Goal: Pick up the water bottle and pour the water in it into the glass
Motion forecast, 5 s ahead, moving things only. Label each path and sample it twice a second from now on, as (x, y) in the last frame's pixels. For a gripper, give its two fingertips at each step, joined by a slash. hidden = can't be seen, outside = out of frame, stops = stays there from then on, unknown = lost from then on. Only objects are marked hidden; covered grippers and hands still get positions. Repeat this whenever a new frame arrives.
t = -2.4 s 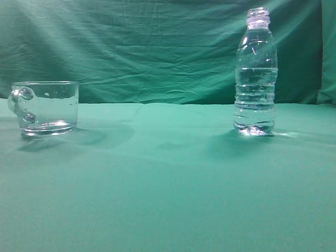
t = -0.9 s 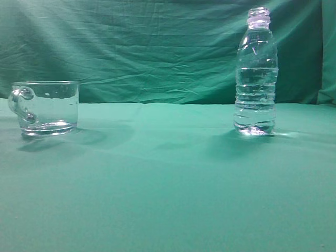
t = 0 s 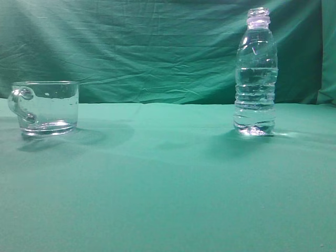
clear plastic water bottle: (256, 75) (256, 75) (256, 75) (256, 75) (256, 75) (241, 58) (216, 29) (173, 14) (140, 28) (123, 44) (110, 53)
robot's right gripper: outside outside (252, 60)/(290, 72) (229, 86)/(261, 91) (229, 82)/(253, 85) (235, 84)/(247, 85) (208, 12)/(219, 12) (152, 6)/(161, 1) (116, 66)/(124, 59) (115, 66)/(119, 56) (108, 66)/(111, 56)

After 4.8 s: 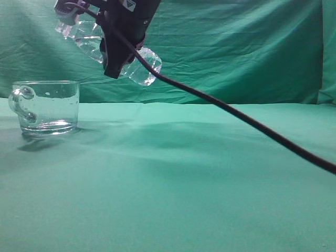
clear plastic water bottle: (111, 54) (106, 49) (106, 46) (106, 43) (107, 44) (108, 50) (109, 55) (162, 29) (232, 9) (293, 29) (276, 61)
robot's right gripper: (110, 66)/(114, 56) (106, 65)/(108, 54) (111, 62)/(111, 50) (111, 58)/(109, 46) (112, 58)/(110, 46) (114, 58)/(112, 45) (109, 67)/(114, 58) (126, 26)/(139, 23) outside (282, 17)/(296, 20) (251, 68)/(263, 69)

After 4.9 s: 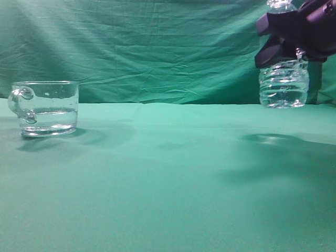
clear plastic water bottle: (283, 55) (261, 73) (257, 74) stops
robot's right gripper: (262, 60)/(275, 62) (241, 85)/(253, 85) (230, 82)/(260, 86) (233, 8)/(264, 18) outside outside stops

